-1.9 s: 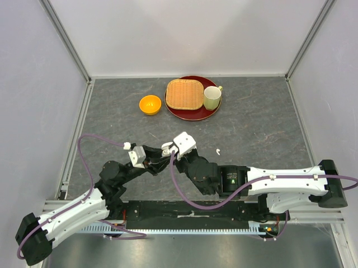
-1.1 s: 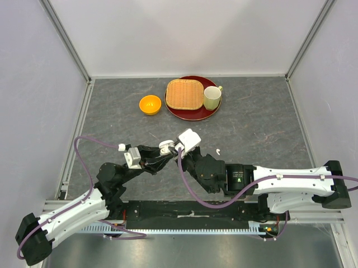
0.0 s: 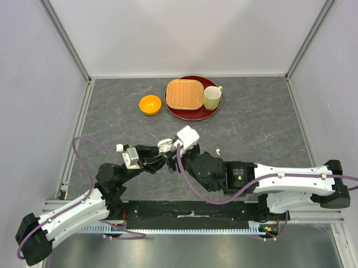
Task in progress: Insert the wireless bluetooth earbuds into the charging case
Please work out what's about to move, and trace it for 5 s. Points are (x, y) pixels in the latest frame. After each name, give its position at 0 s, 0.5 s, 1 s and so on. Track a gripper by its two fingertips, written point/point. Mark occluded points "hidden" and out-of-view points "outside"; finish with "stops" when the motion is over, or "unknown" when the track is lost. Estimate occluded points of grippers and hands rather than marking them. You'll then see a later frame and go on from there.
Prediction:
robot's right gripper: (162, 151)/(176, 140) (198, 122)/(219, 118) (224, 115)/(244, 122) (218, 130)/(235, 136) (218, 135)/(235, 139) (218, 145)/(226, 146) (215, 148)/(222, 149) stops

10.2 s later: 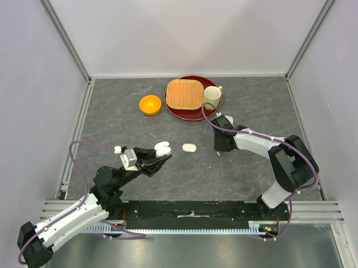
white charging case: (163, 149) (163, 149) (163, 148) (164, 147) (167, 145) (167, 142) stops
white earbud: (218, 152) (217, 150) (211, 142) (202, 131) (195, 128) (184, 130) (173, 133) (162, 138) (163, 142) stops
white earbud: (167, 150) (167, 150) (167, 149) (168, 148) (171, 146) (171, 143) (170, 141) hidden hidden hidden hidden
robot's left gripper: (169, 149)/(171, 154) (169, 149)/(171, 154) (170, 149)/(172, 154) (171, 147)/(173, 152) (173, 145)/(175, 149) (173, 142)/(176, 146) stops
robot's right gripper: (217, 150)/(221, 150) (219, 150)/(219, 150) (211, 135)/(212, 135) (204, 126)/(205, 126) (198, 123)/(198, 123) (187, 125)/(188, 125) (175, 129)/(176, 129) (165, 133)/(166, 133) stops

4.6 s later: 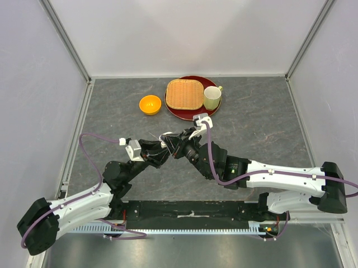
white charging case: (166, 140) (166, 140) (166, 139) (165, 139) (164, 140) (166, 145) (170, 150) (173, 153) (171, 152) (181, 159) (189, 162)
white earbud: (163, 142) (163, 142) (163, 143) (162, 143) (163, 142) (164, 148) (168, 152) (171, 155) hidden hidden hidden
white earbud: hidden hidden hidden hidden hidden (171, 146) (175, 151) (177, 154) hidden hidden hidden
robot's left gripper: (174, 140)/(176, 144) (174, 140)/(177, 144) (172, 138)/(175, 143) (173, 139)/(176, 143) (171, 140)/(173, 144) (172, 145)/(175, 149) (179, 153)/(180, 157) (179, 153)/(181, 158) (177, 151)/(179, 155) (185, 161)/(187, 162) (192, 166)/(195, 166)
robot's right gripper: (164, 135)/(165, 134) (165, 135)/(165, 135) (164, 138)/(165, 138) (162, 140)/(167, 138) (154, 142)/(167, 135) (171, 124)/(190, 121) (167, 138)/(184, 135) (167, 142)/(183, 138) (170, 143)/(186, 141) (199, 137)/(217, 142) (202, 138)/(220, 143)

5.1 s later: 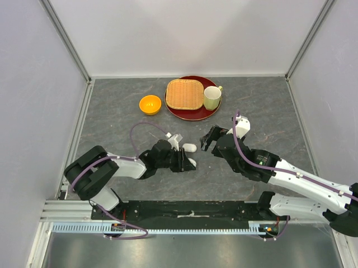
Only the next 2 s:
robot's left gripper: (192, 168)/(195, 168) (193, 170)/(197, 169) (184, 169)/(193, 167) (164, 157)/(179, 158) (138, 136)/(154, 135)
robot's right gripper: (202, 138)/(221, 143) (205, 139)/(223, 144) (205, 139)/(223, 144) (212, 136)/(230, 141) (238, 128)/(255, 137)

